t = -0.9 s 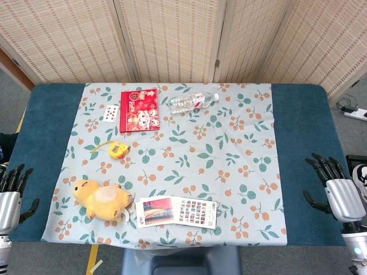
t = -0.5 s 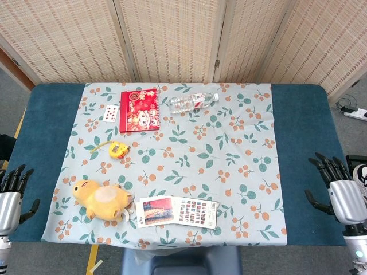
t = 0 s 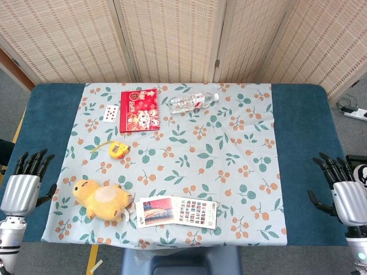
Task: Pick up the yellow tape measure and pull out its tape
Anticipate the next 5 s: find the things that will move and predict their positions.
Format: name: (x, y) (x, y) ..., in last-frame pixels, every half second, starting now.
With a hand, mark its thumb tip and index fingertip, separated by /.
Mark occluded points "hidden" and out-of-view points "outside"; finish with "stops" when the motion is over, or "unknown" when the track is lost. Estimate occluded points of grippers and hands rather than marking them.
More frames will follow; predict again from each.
yellow tape measure: (119, 150) (119, 150) (119, 150) (119, 150) (119, 151) (118, 152) (120, 151) (142, 158) (159, 163) (170, 166) (178, 169)
left hand: (55, 185)/(54, 155) (89, 166)/(95, 139) (105, 161)/(115, 136) (110, 161)/(119, 143) (111, 162)/(118, 147) (112, 162)/(117, 149) (116, 160)/(119, 148) (136, 167)/(141, 152) (153, 172)/(158, 156) (165, 175)/(169, 160) (171, 178)/(176, 163)
right hand: (309, 191)/(313, 159) (311, 193)/(315, 159) (312, 192)/(316, 159) (312, 191)/(317, 158) (312, 191)/(317, 158) (313, 192)/(318, 159) (311, 192)/(317, 159) (278, 188)/(277, 163) (245, 183)/(239, 164) (220, 177)/(213, 160) (205, 178)/(199, 163)

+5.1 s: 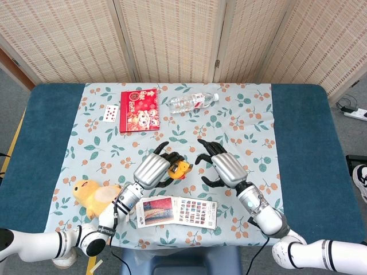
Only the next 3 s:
yellow tape measure: (179, 170) (182, 172) (181, 172) (180, 173) (181, 174) (173, 171) (156, 164)
left hand: (173, 179)/(177, 164) (175, 181)/(180, 167) (174, 181)/(179, 167) (173, 182)/(178, 168) (174, 182)/(178, 169) (166, 179)/(171, 166) (151, 173)/(154, 160)
right hand: (202, 178)/(196, 164) (199, 176)/(193, 164) (197, 178)/(192, 168) (198, 177)/(196, 172) (197, 176)/(197, 173) (200, 175)/(200, 172) (216, 177)/(216, 174)

